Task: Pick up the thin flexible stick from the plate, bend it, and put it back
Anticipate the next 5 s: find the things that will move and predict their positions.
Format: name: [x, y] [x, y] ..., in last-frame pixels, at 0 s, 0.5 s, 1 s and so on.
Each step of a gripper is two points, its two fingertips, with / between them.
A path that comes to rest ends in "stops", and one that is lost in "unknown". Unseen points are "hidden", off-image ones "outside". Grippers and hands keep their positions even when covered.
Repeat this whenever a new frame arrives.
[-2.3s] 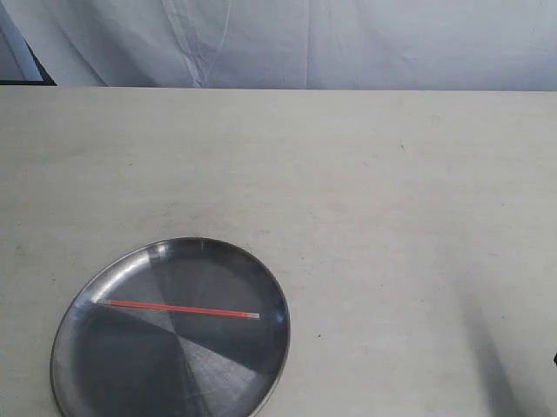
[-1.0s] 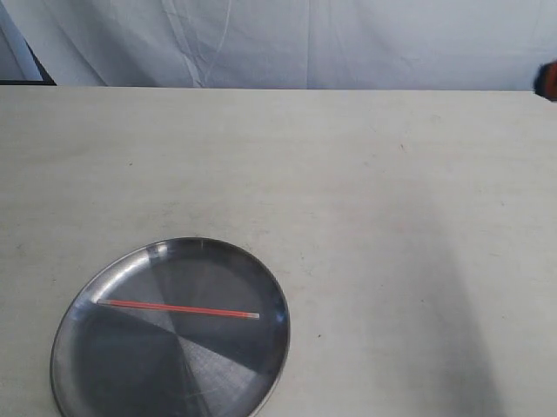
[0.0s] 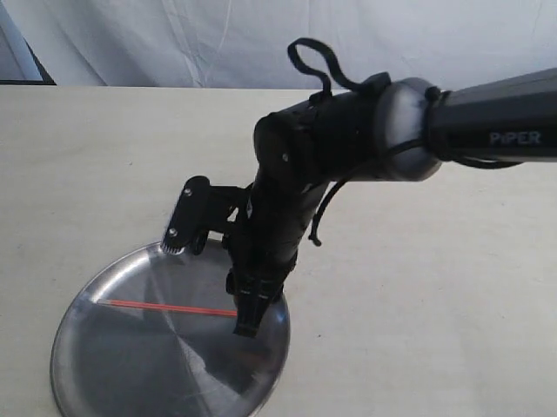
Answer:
thin orange flexible stick: [178, 308] [178, 308] [178, 308] [180, 299] [181, 289] [177, 277] [174, 265] [170, 255] [165, 250] [157, 242] [139, 223]
robot's right gripper: [242, 305]/[249, 271] [233, 329]/[241, 295] [235, 332]/[243, 300] [244, 313]/[244, 310] [238, 299]/[238, 297] [235, 297]/[236, 295] [237, 293]/[237, 291] [225, 268]/[225, 265] [222, 266]/[222, 264] [212, 253]/[213, 251] [200, 235]/[200, 233]

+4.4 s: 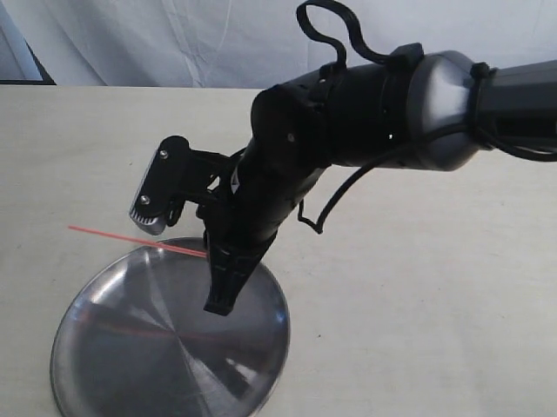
thin orange flexible stick: [161, 246] [143, 227] [106, 239] [74, 269] [71, 298] [73, 302] [76, 279] [79, 257] [103, 233] [141, 208] hidden
robot's left gripper: outside outside outside outside outside outside outside outside [86, 122]/[86, 121] [145, 85]/[145, 84] [191, 97]/[191, 96]
robot's right gripper: [214, 257]/[215, 255] [204, 234]/[205, 232] [161, 262]/[162, 260] [135, 281]/[136, 278] [129, 294]/[129, 294] [107, 316]/[127, 265] [65, 376]/[89, 310] [89, 301]/[91, 297] [151, 264]/[152, 261] [180, 230]/[182, 227] [190, 225]/[191, 222]

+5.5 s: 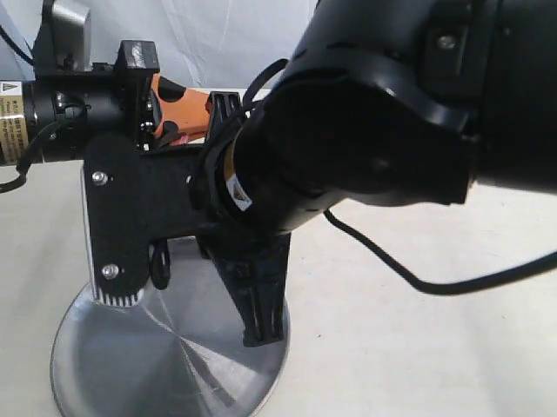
thin orange flexible stick: hidden hidden [167, 224] [151, 210] [144, 199] [141, 192] [141, 189] [136, 189] [132, 190] stops
robot's left gripper: [240, 122]/[240, 121] [258, 141]/[258, 140] [260, 147]/[261, 146] [245, 135]/[246, 134] [243, 140]/[244, 139] [240, 143]/[241, 142] [238, 143]/[239, 142] [242, 144]/[243, 143] [246, 157]/[246, 156] [245, 163]/[246, 162] [245, 164]/[246, 163]
robot's right gripper: [207, 236]/[207, 233] [221, 242]/[220, 239] [179, 260]/[179, 256] [159, 250]/[159, 246] [149, 238]/[150, 235] [149, 232]/[151, 229] [151, 223]/[153, 220] [147, 221]/[149, 219] [149, 221]/[151, 218] [151, 220]/[153, 218] [153, 217]/[155, 214]

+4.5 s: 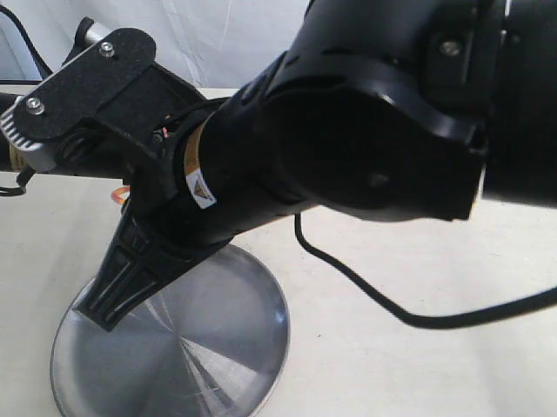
thin orange flexible stick: [131, 193] [131, 193] [131, 194] [131, 193] [131, 193] [131, 193] hidden [135, 205] [141, 212] [141, 219] [139, 220]
robot's left gripper: [245, 162]/[246, 162] [245, 164]/[246, 163] [245, 168]/[245, 168] [245, 169]/[246, 168] [247, 163]/[247, 163] [247, 163]/[247, 163] [247, 163]/[247, 162] [241, 165]/[242, 164] [240, 173]/[241, 173] [236, 186]/[237, 186] [236, 189]/[236, 189]
robot's right gripper: [150, 221]/[153, 218] [153, 217]/[155, 214] [153, 217]/[155, 214] [149, 221]/[152, 218] [146, 222]/[149, 220] [147, 224]/[150, 222] [151, 226]/[154, 224] [152, 249]/[155, 247] [159, 266]/[162, 265] [153, 274]/[156, 273] [151, 274]/[154, 273]

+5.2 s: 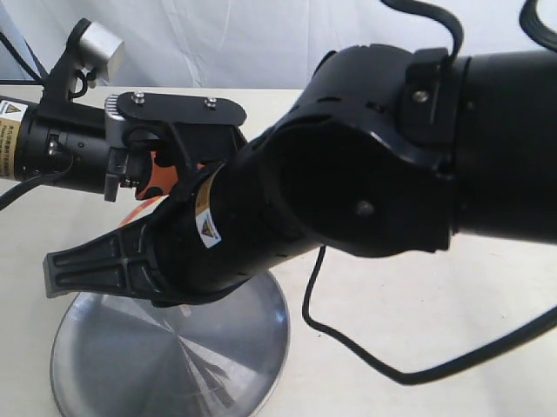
thin orange flexible stick: [139, 220] [141, 219] [141, 219] [158, 205] [180, 211] hidden hidden hidden hidden [233, 243] [232, 245]
robot's left gripper: [236, 189]/[236, 189] [236, 189]/[236, 189] [236, 187]/[237, 188] [237, 169]/[238, 168] [241, 176]/[242, 175] [253, 183]/[254, 182] [255, 192]/[255, 191] [256, 185]/[256, 185] [256, 199]/[257, 199] [280, 206]/[280, 205] [284, 220]/[285, 220]
robot's right gripper: [152, 272]/[156, 271] [148, 271]/[151, 271] [156, 266]/[159, 265] [192, 230]/[195, 229] [227, 226]/[229, 224] [245, 237]/[246, 234] [275, 249]/[275, 246] [283, 244]/[282, 241] [267, 247]/[267, 245] [257, 256]/[256, 253] [257, 256]/[257, 253]

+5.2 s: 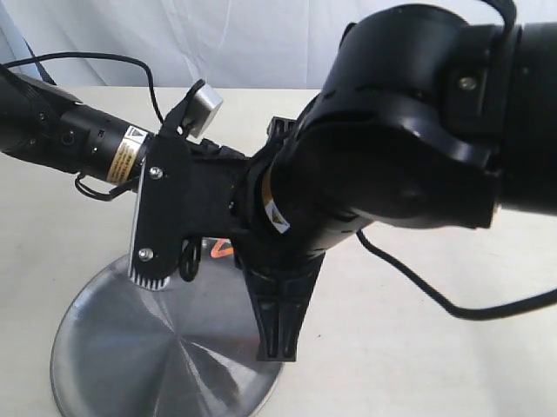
thin orange flexible stick: [231, 247] [230, 245] [228, 243] [227, 241] [230, 247] [234, 255] [238, 263] [258, 255] [265, 246] [254, 256] [238, 275]
robot's left gripper: [289, 224]/[290, 223] [300, 233]/[301, 232] [301, 233]/[302, 233] [305, 233]/[306, 233] [305, 234]/[306, 234] [305, 238]/[305, 238] [306, 242]/[307, 242] [311, 226]/[312, 225] [289, 215]/[301, 208] [237, 181]/[253, 165] [125, 92]/[126, 92]
robot's right gripper: [250, 254]/[251, 251] [248, 255]/[249, 252] [247, 255]/[248, 252] [242, 253]/[243, 250] [238, 259]/[239, 257] [223, 275]/[224, 273] [253, 290]/[253, 287] [295, 273]/[296, 270] [302, 267]/[303, 265] [301, 271]/[301, 268] [252, 331]/[253, 328]

